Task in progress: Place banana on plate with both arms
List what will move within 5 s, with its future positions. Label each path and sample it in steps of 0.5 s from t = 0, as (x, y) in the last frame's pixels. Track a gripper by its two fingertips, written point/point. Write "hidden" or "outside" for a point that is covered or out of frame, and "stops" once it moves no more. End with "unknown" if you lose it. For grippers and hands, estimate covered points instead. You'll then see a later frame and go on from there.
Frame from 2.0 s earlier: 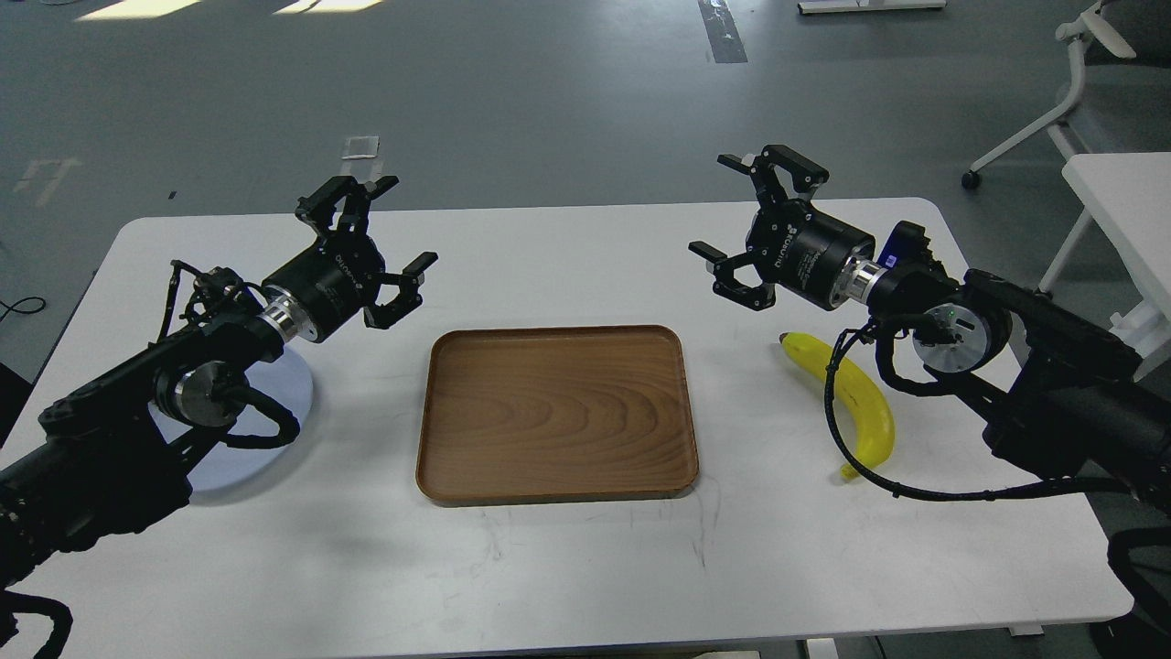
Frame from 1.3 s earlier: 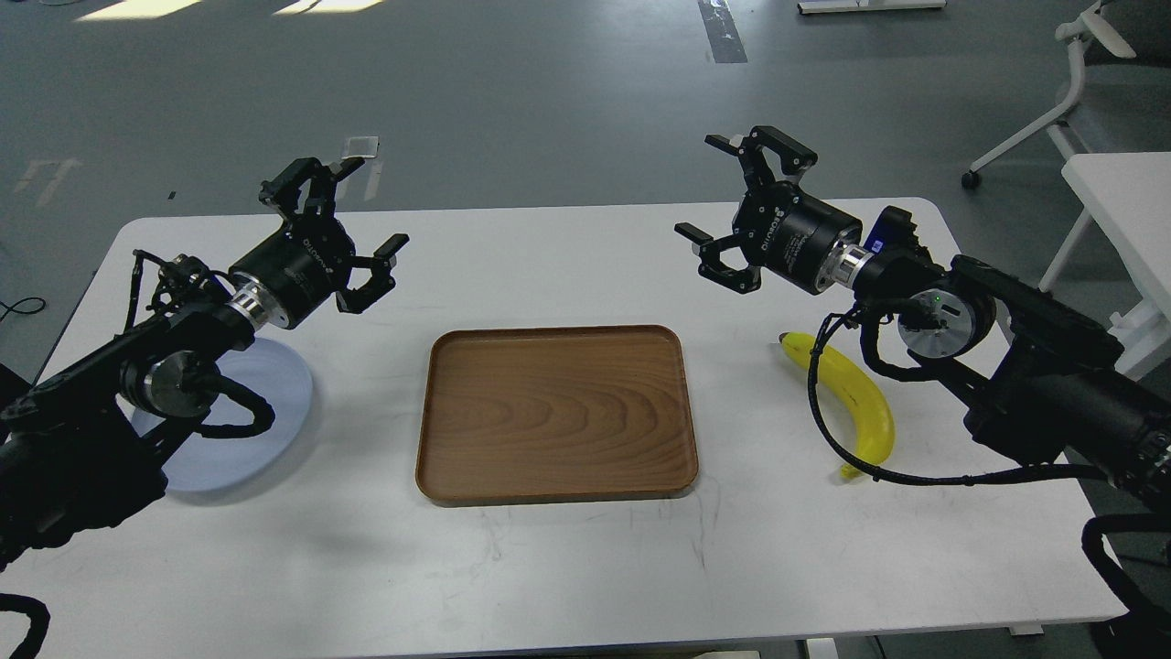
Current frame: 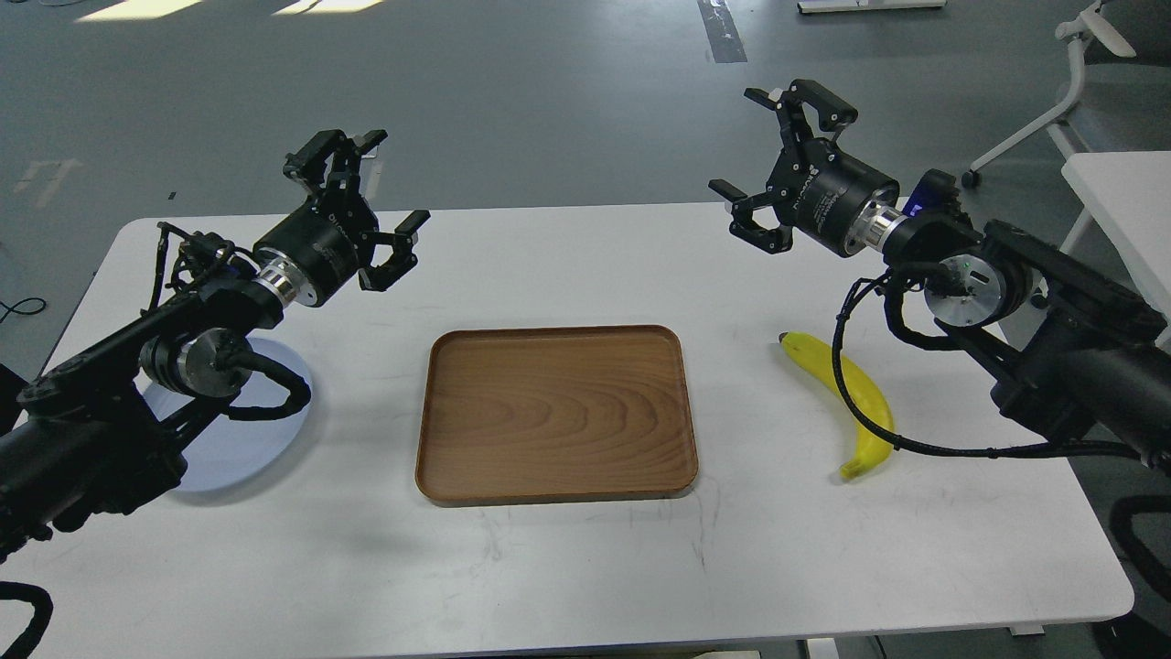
light blue plate: (221, 416) (221, 416) (221, 416) (221, 416) (221, 416) (221, 416) (221, 416) (221, 416) (219, 410) (221, 403) (300, 393)
robot's left gripper: (375, 130)/(418, 203) (377, 136)/(417, 207) (363, 122)/(336, 157) (226, 277)/(162, 276) (193, 371)/(128, 378) (182, 394)/(119, 401) (172, 393)/(112, 401) (148, 403)/(108, 410) (139, 400)/(132, 401) (144, 393)/(144, 393) (161, 351)/(161, 351)
robot's right gripper: (755, 89)/(718, 172) (763, 106)/(727, 188) (768, 102)/(731, 184) (787, 97)/(749, 178) (788, 96)/(749, 178) (787, 97)/(749, 178) (786, 98)/(748, 180) (787, 99)/(749, 180) (786, 103)/(749, 184) (786, 108)/(750, 189) (814, 98)/(775, 179)

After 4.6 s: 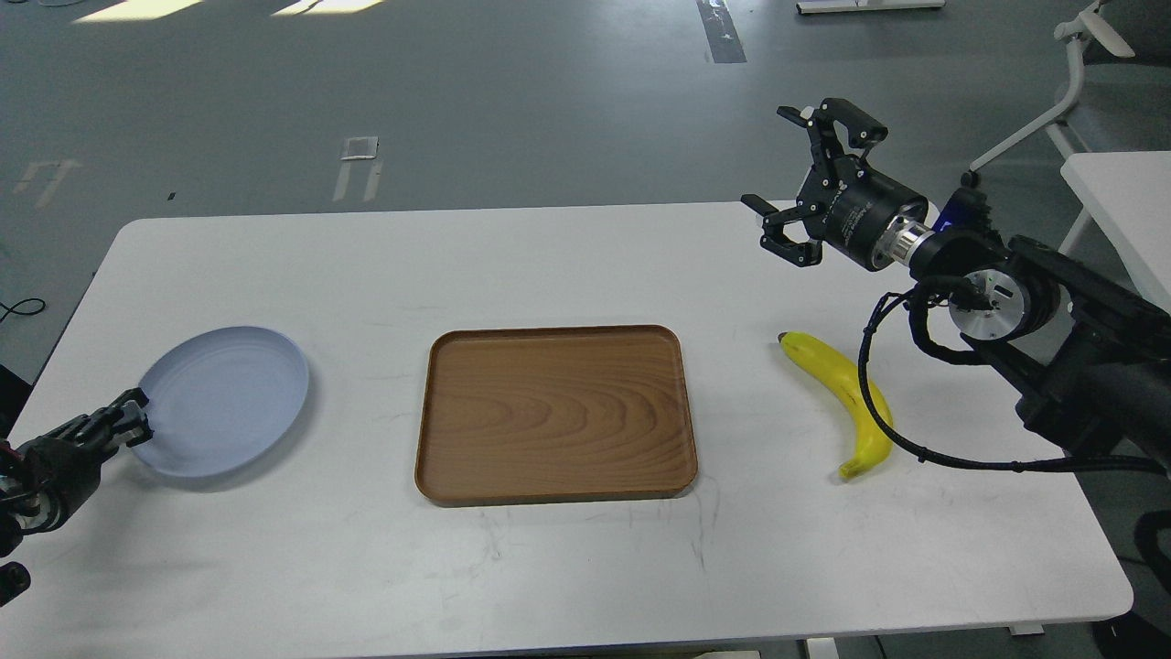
light blue plate: (221, 403) (333, 389) (444, 376) (534, 372) (561, 395) stops
yellow banana: (849, 397) (849, 397) (849, 397) (849, 397) (849, 397) (849, 397) (849, 397) (844, 402) (832, 399) (722, 355) (594, 350)
robot's left gripper: (142, 393)/(142, 393) (208, 328)/(208, 328) (385, 286)/(385, 286) (491, 320)/(491, 320) (529, 347)/(487, 329) (490, 209)/(447, 229) (428, 56)/(445, 130) (379, 72)/(402, 142) (368, 88)/(390, 157) (370, 94)/(391, 162) (353, 90)/(374, 158)
robot's right gripper: (788, 107)/(751, 187) (826, 93)/(786, 174) (855, 82)/(812, 164) (859, 84)/(817, 165) (867, 81)/(824, 163) (888, 106)/(880, 183) (864, 313)/(921, 315) (819, 369)/(867, 366) (830, 409)/(837, 407) (736, 307)/(738, 306) (589, 347)/(592, 343)

